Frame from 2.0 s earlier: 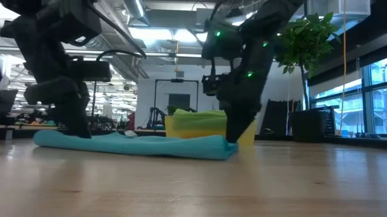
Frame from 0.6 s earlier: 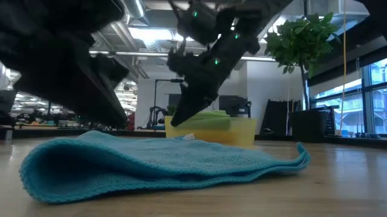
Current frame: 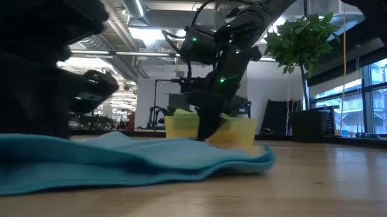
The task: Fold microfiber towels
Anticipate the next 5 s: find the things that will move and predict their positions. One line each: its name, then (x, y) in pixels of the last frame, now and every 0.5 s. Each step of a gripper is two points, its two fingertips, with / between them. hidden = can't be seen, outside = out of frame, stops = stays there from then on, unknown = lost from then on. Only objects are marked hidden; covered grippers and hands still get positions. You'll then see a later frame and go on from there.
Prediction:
blue microfiber towel: (121, 161) (133, 154) (143, 153) (144, 153) (144, 153) stops
robot's left gripper: (52, 180)/(49, 181) (69, 84)/(61, 83) (43, 122)/(3, 140) (54, 137)/(10, 161) (72, 144)/(22, 179) (51, 168)/(33, 181) (45, 174)/(44, 174) (41, 177)/(41, 177) (46, 179)/(45, 179) stops
robot's right gripper: (200, 147)/(201, 146) (214, 145)/(214, 145) (214, 145)/(214, 145) (213, 145)/(213, 145) (212, 145)/(213, 144) (212, 144)/(212, 144) (209, 118)/(209, 118) (244, 107)/(236, 106) (273, 134)/(242, 119) (267, 165)/(238, 146) (255, 184)/(238, 169)

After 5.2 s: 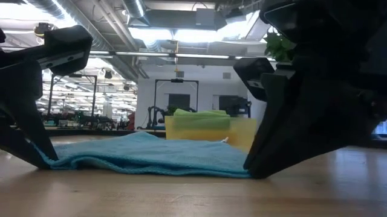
blue microfiber towel: (147, 154) (140, 143) (136, 136) (136, 137) (136, 138) (134, 140) (132, 142) stops
robot's left gripper: (40, 177)/(40, 177) outside outside (71, 84)/(71, 84) (116, 108)/(116, 108) (120, 126)/(120, 126) (129, 111)/(127, 114) (118, 82)/(111, 82) (141, 95)/(129, 99) (194, 139)/(188, 155) (191, 149)/(189, 160)
robot's right gripper: (250, 177)/(246, 174) (224, 106)/(223, 106) (200, 110)/(200, 110) (198, 99)/(198, 99) (198, 121)/(198, 121) (200, 124)/(200, 124) (200, 115)/(205, 116) (202, 91)/(204, 94) (201, 92)/(204, 95) (203, 88)/(206, 90) (205, 92)/(208, 93)

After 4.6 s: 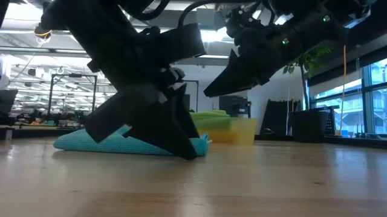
blue microfiber towel: (132, 142) (132, 142) (136, 143) (106, 143) (85, 121) (82, 117) (84, 115) (116, 118) (155, 121) (145, 129) (104, 135)
robot's left gripper: (194, 143)/(190, 160) (190, 151)/(189, 158) (165, 167)/(165, 167) (71, 159)/(71, 159) (74, 62)/(74, 62) (83, 59)/(82, 59) (91, 55)/(91, 55) (135, 70)/(135, 70) (172, 80)/(172, 80) (68, 87)/(68, 87) (21, 110)/(21, 110)
robot's right gripper: (205, 92)/(208, 93) (205, 92)/(208, 93) (216, 93)/(215, 91) (231, 97)/(222, 95) (189, 154)/(179, 129) (164, 169)/(158, 137) (166, 157)/(165, 151) (202, 106)/(202, 105) (241, 85)/(241, 85) (213, 164)/(212, 163) (160, 119)/(160, 119)

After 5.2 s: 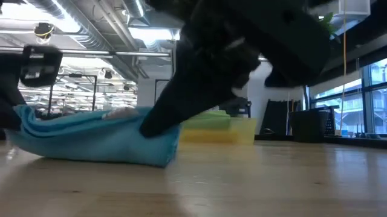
blue microfiber towel: (98, 136) (112, 128) (122, 125) (103, 113) (122, 125) (139, 131) (158, 128) (169, 129) stops
robot's left gripper: (21, 125)/(21, 125) (30, 102)/(30, 102) (71, 113)/(71, 113) (34, 69)/(34, 69) (79, 119)/(79, 119) (92, 103)/(86, 102) (94, 105)/(85, 102) (123, 115)/(122, 115) (150, 117)/(147, 117) (127, 148)/(118, 150) (90, 135)/(69, 135)
robot's right gripper: (147, 125)/(147, 125) (157, 89)/(157, 89) (163, 102)/(163, 102) (162, 67)/(162, 67) (168, 115)/(168, 115) (188, 132)/(188, 132) (197, 115)/(197, 115) (213, 129)/(214, 129) (211, 127)/(212, 127) (214, 127)/(214, 127) (216, 128)/(216, 128)

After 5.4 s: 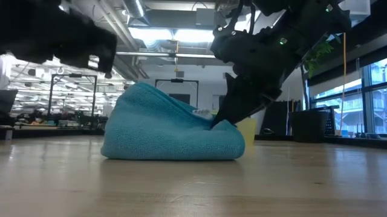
blue microfiber towel: (169, 131) (170, 136) (172, 141) (172, 143) (172, 143) (173, 142) (173, 140) (173, 140) (172, 140) (175, 139) (178, 136)
robot's left gripper: (104, 46)/(82, 38) (136, 99)/(127, 98) (138, 113)/(131, 114) (142, 126)/(138, 128) (110, 105)/(95, 110) (136, 134)/(108, 159) (139, 136)/(120, 163) (136, 112)/(118, 141) (142, 127)/(122, 155) (135, 137)/(132, 141) (135, 138)/(135, 139)
robot's right gripper: (215, 128)/(215, 128) (208, 124)/(213, 124) (192, 106)/(199, 106) (196, 146)/(202, 141) (196, 148)/(202, 144) (195, 150)/(201, 147) (195, 151)/(202, 148) (196, 152)/(202, 149) (196, 152)/(202, 149) (195, 128)/(199, 125) (206, 93)/(205, 88)

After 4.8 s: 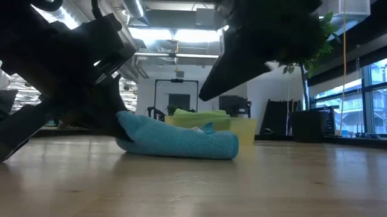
blue microfiber towel: (177, 139) (179, 132) (180, 129) (184, 121) (192, 100) (201, 79) (201, 88) (202, 97) (203, 107) stops
robot's left gripper: (134, 138)/(133, 139) (142, 124)/(142, 124) (146, 123)/(146, 123) (149, 113)/(149, 113) (171, 70)/(171, 70) (184, 68)/(184, 68) (187, 84)/(187, 84) (185, 101)/(185, 101) (185, 107)/(184, 109) (181, 106)/(177, 112) (171, 43)/(172, 46)
robot's right gripper: (201, 97)/(203, 93) (215, 136)/(212, 114) (209, 145)/(211, 124) (213, 135)/(213, 133) (220, 66)/(220, 66) (219, 71)/(219, 71) (219, 81)/(220, 80) (219, 99)/(219, 99) (216, 109)/(217, 107) (224, 105)/(226, 101) (229, 48)/(230, 48)

